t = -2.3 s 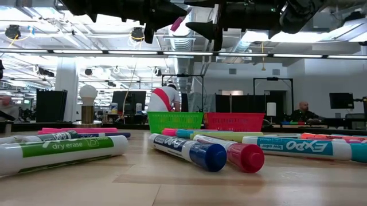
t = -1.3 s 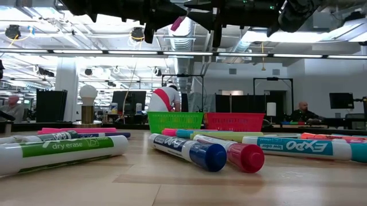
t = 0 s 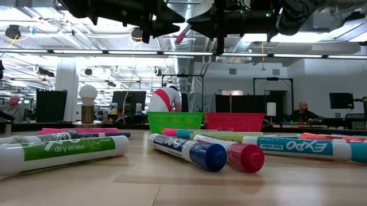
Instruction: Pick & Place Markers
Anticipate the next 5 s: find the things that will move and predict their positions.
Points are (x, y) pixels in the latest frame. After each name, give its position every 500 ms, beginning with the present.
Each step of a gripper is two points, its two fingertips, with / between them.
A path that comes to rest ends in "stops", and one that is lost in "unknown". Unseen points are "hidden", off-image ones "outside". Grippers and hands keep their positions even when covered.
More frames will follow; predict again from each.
pink-capped marker: (185, 32) (197, 47) (209, 63) (217, 70) (222, 72) (227, 75) (228, 85) (227, 102) (226, 109) (225, 115) (224, 120)
robot's left gripper: (181, 28)/(185, 21) (170, 58)/(174, 54) (152, 85)/(157, 82) (146, 95)/(151, 92) (148, 92)/(153, 89) (150, 89)/(155, 85) (152, 86)/(157, 82) (153, 84)/(158, 80) stops
robot's right gripper: (187, 25)/(187, 26) (194, 44)/(195, 46) (208, 60)/(209, 62) (217, 73)/(217, 74) (223, 70)/(224, 70) (221, 68)/(221, 69) (223, 79)/(223, 79) (217, 96)/(217, 96) (212, 111)/(212, 110) (217, 117)/(217, 117) (216, 125)/(216, 125)

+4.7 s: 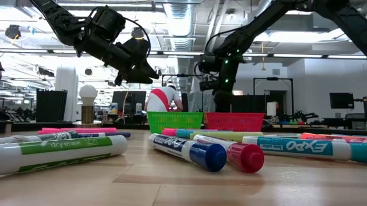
robot's left gripper: (154, 82)/(159, 78) (154, 82)/(159, 78) (154, 82)/(159, 78) (154, 82)/(159, 78) (154, 82)/(159, 78) (155, 82)/(160, 77) (149, 78)/(154, 73) (151, 44)/(152, 36) (151, 32)/(151, 20) (146, 22)/(144, 5) (81, 35)/(75, 9)
robot's right gripper: (216, 122)/(215, 121) (216, 127)/(216, 126) (215, 127)/(215, 126) (215, 125)/(214, 124) (213, 103)/(213, 103) (215, 84)/(215, 85) (222, 68)/(223, 70) (247, 66)/(248, 69) (262, 47)/(263, 52) (268, 41)/(269, 47) (269, 45)/(269, 51)

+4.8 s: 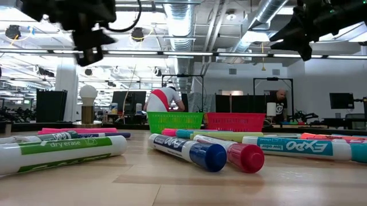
robot's left gripper: (113, 41)/(110, 21) (13, 39)/outside outside (10, 125)/(18, 110) (4, 150)/(15, 139) (5, 162)/(18, 154) (6, 163)/(20, 155) (13, 161)/(24, 153) (8, 163)/(15, 157) (9, 163)/(12, 160) (10, 156)/(13, 153)

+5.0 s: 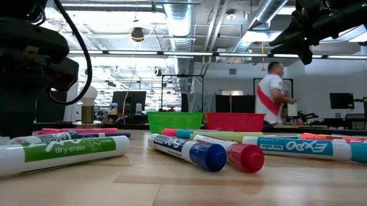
black-capped white marker: (7, 141) (16, 103) (85, 37) (127, 36) (169, 34) (184, 32) (184, 31) (184, 31) (184, 32) (184, 33) (190, 39)
robot's left gripper: (10, 156)/(13, 153) (26, 109)/(29, 103) (102, 44)/(105, 37) (148, 32)/(150, 25) (173, 39)/(174, 33) (185, 34)/(186, 28) (185, 34)/(186, 28) (185, 34)/(186, 28) (185, 34)/(186, 29) (184, 34)/(186, 29) (176, 36)/(177, 28)
robot's right gripper: (269, 46)/(270, 52) (269, 45)/(270, 52) (268, 45)/(269, 51) (260, 26)/(260, 34) (235, 27)/(235, 36) (210, 25)/(209, 43) (184, 13)/(183, 37) (175, 18)/(175, 39) (176, 28)/(176, 35) (177, 36)/(177, 39) (178, 40)/(179, 43)

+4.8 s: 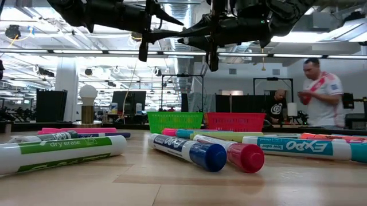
black-capped white marker: (184, 34) (199, 46) (214, 57) (227, 65) (228, 79) (223, 97) (227, 108) (230, 115) hidden hidden hidden
robot's left gripper: (182, 32)/(184, 25) (158, 38)/(160, 31) (133, 60)/(135, 53) (132, 66)/(134, 59) (131, 67)/(134, 61) (131, 67)/(134, 61) (131, 67)/(134, 61) (132, 66)/(134, 60) (132, 65)/(134, 60) (132, 65)/(134, 60) (133, 63)/(135, 56)
robot's right gripper: (178, 37)/(178, 40) (181, 50)/(182, 53) (210, 61)/(211, 63) (230, 69)/(231, 70) (228, 94)/(228, 94) (221, 105)/(222, 105) (226, 120)/(227, 120) (229, 123)/(229, 123) (229, 125)/(229, 125) (228, 118)/(229, 119) (221, 81)/(221, 82)

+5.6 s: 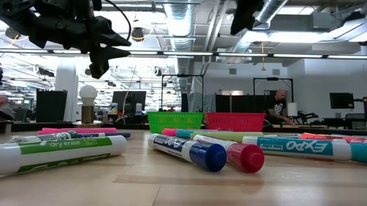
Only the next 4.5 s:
dark green marker: (46, 138) (46, 138) (46, 138) (46, 138) (46, 138) (46, 138) (46, 138) (46, 138) (50, 138) (55, 138)
robot's left gripper: (131, 53)/(130, 45) (130, 28)/(127, 18) outside outside outside outside outside/(11, 100) outside/(26, 122) outside/(15, 136) outside/(12, 155)
robot's right gripper: (232, 30)/(232, 34) (253, 28)/(253, 33) (268, 14)/(267, 20) (282, 2)/(280, 9) (287, 13)/(285, 20) stops

